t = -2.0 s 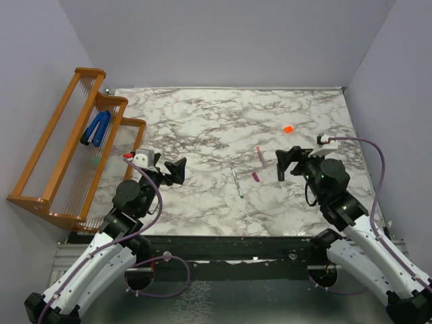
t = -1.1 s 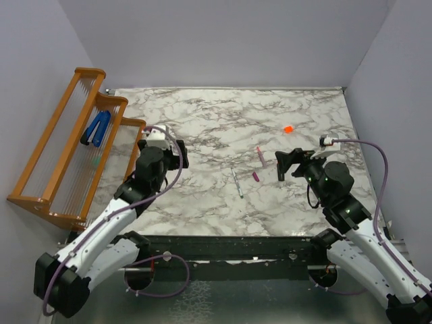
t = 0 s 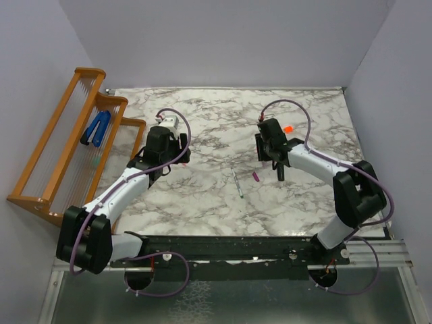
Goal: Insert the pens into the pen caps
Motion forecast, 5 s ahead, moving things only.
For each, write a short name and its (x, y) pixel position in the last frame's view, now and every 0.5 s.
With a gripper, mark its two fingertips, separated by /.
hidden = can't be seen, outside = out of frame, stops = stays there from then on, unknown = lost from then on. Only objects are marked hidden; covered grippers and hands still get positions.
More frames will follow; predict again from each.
pink highlighter pen: (261, 157) (261, 157) (261, 157) (257, 154) (247, 147) (242, 145) (240, 147) (237, 150) (234, 155) (209, 156) (177, 161)
robot's left gripper: (176, 151)/(190, 152) (176, 151)/(190, 152) (176, 150)/(190, 151) (195, 159)/(207, 164) (222, 159)/(231, 170) (232, 151)/(239, 162) (238, 152)/(243, 160) (241, 147)/(246, 154) (244, 151)/(244, 151) (217, 153)/(217, 153) (178, 160)/(178, 160)
robot's right gripper: (261, 154)/(269, 153) (258, 157)/(264, 155) (259, 151)/(261, 151) (261, 151)/(262, 151) (247, 132)/(247, 132) (240, 137)/(240, 137) (237, 140)/(237, 140) (237, 144)/(237, 144) (238, 145)/(238, 145) (230, 144)/(238, 140) (186, 153)/(197, 151)

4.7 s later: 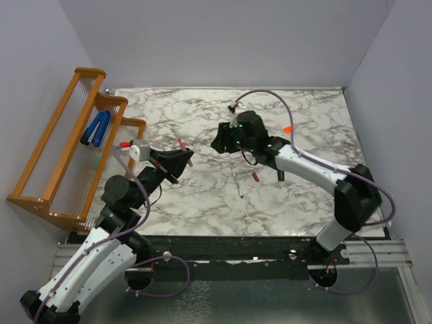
pink highlighter pen: (185, 153) (171, 167) (165, 170) (160, 171) (160, 171) (165, 171) (190, 170) (205, 169) (209, 169) stops
translucent pink pen cap: hidden (185, 161) (185, 161) (185, 161) hidden hidden hidden (219, 150) (215, 147) (210, 146) (210, 147)
robot's left gripper: (193, 150)/(193, 150) (175, 166)/(175, 166) (167, 167)/(167, 167) (166, 169)/(166, 169) (165, 169)/(165, 169) (170, 168)/(170, 168) (198, 169)/(198, 169) (213, 169)/(213, 169) (216, 170)/(216, 170) stops
robot's right gripper: (211, 145)/(221, 142) (182, 150)/(191, 149) (183, 159)/(190, 158) (183, 160)/(190, 159) (186, 159)/(186, 159) (200, 163)/(201, 163) (221, 145)/(221, 145) (221, 153)/(222, 153) (214, 149)/(214, 148) (211, 145)/(211, 144) (209, 148)/(209, 147)

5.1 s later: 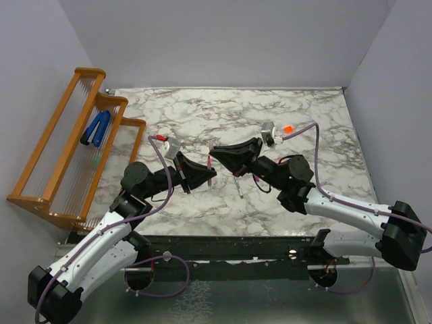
translucent pink pen cap: (211, 148) (210, 148) (209, 148) (208, 148) (208, 148) (209, 151) (211, 157) (214, 154) (214, 153) (212, 156) (211, 158)
robot's right gripper: (212, 148)/(212, 148) (210, 150)/(211, 149) (209, 149)/(209, 149) (209, 149)/(209, 148) (208, 149)/(208, 148) (208, 151)/(209, 151) (211, 158)/(211, 158) (215, 153)/(215, 153) (214, 155)/(214, 155) (209, 160)/(209, 159) (209, 164)/(209, 164)

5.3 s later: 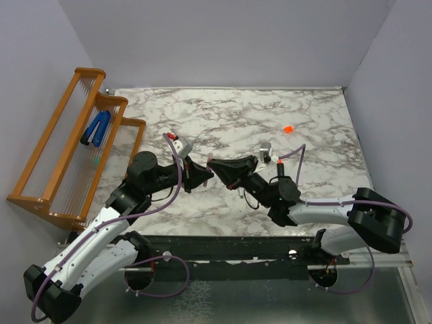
pink highlighter pen: (207, 173) (205, 176) (193, 160) (202, 174) (207, 184) stops
translucent pink pen cap: (209, 159) (209, 164) (196, 149) (207, 164) (214, 173) (214, 173) (214, 174) stops
robot's left gripper: (213, 171)/(213, 171) (212, 175)/(212, 175) (201, 159)/(201, 159) (209, 178)/(209, 178) (212, 187)/(212, 187) stops
robot's right gripper: (207, 165)/(207, 165) (208, 168)/(209, 168) (211, 199)/(223, 179) (222, 159)/(239, 140) (225, 156)/(236, 146) (218, 160)/(224, 153) (215, 171)/(219, 165) (213, 176)/(217, 169) (213, 178)/(216, 173) (214, 176)/(215, 174) (213, 180)/(215, 175)

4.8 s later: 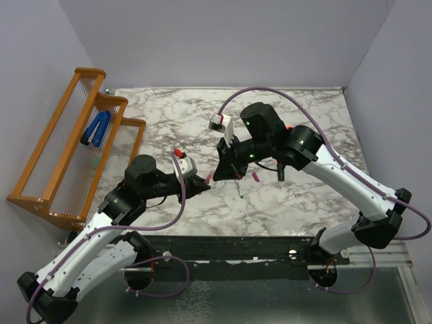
pink highlighter pen: (206, 184) (206, 184) (206, 184) (206, 184) (206, 184) (205, 184) (201, 186) (197, 189) (194, 188) (195, 185) (195, 185)
translucent pink pen cap: (211, 174) (211, 174) (210, 175) (210, 175) (210, 175) (209, 176) (206, 179) (202, 181) (198, 181) stops
robot's left gripper: (211, 186)/(211, 186) (211, 186)/(211, 186) (211, 186)/(211, 186) (211, 186)/(211, 186) (211, 186)/(211, 186) (210, 185)/(210, 185) (206, 189)/(206, 189) (202, 191)/(202, 191) (200, 191)/(200, 191) (202, 186)/(202, 186) (201, 186)/(201, 186)
robot's right gripper: (214, 177)/(214, 177) (211, 177)/(217, 167) (211, 177)/(215, 168) (210, 177)/(213, 171) (210, 174)/(211, 172) (210, 175)/(211, 173) (206, 179)/(207, 177) (202, 181)/(203, 179) (198, 182)/(199, 180) (195, 179)/(196, 177) (196, 177)/(197, 175)

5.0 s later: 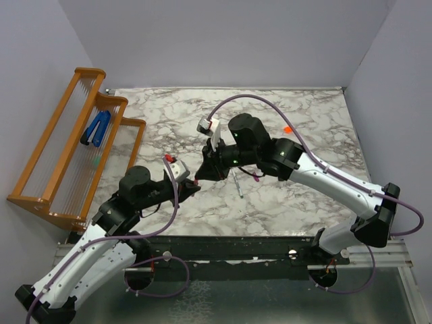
pink highlighter pen: (195, 185) hidden hidden (199, 174) (196, 175) (196, 175) (196, 175) hidden (196, 175) stops
translucent pink pen cap: (197, 178) hidden hidden hidden hidden (200, 165) (200, 165) hidden hidden hidden hidden
thin white pen: (237, 183) (237, 183) (237, 183) (237, 183) (237, 183) (237, 183) (238, 182) (228, 162) (216, 147) (211, 142) (211, 142)
robot's left gripper: (201, 186)/(201, 186) (204, 175)/(204, 175) (205, 173)/(205, 173) (202, 176)/(202, 176) (195, 173)/(204, 176) (191, 159)/(206, 163) (188, 143)/(204, 149) (203, 164)/(215, 171) (215, 155)/(225, 164) (217, 151)/(217, 151) (216, 152)/(216, 152)
robot's right gripper: (196, 177)/(197, 175) (236, 143)/(257, 121) (240, 164)/(264, 152) (247, 171)/(265, 168) (233, 163)/(244, 160) (231, 175)/(239, 172) (234, 178)/(237, 177) (228, 161)/(228, 160) (214, 134)/(214, 134) (211, 136)/(211, 136) (211, 137)/(218, 134)

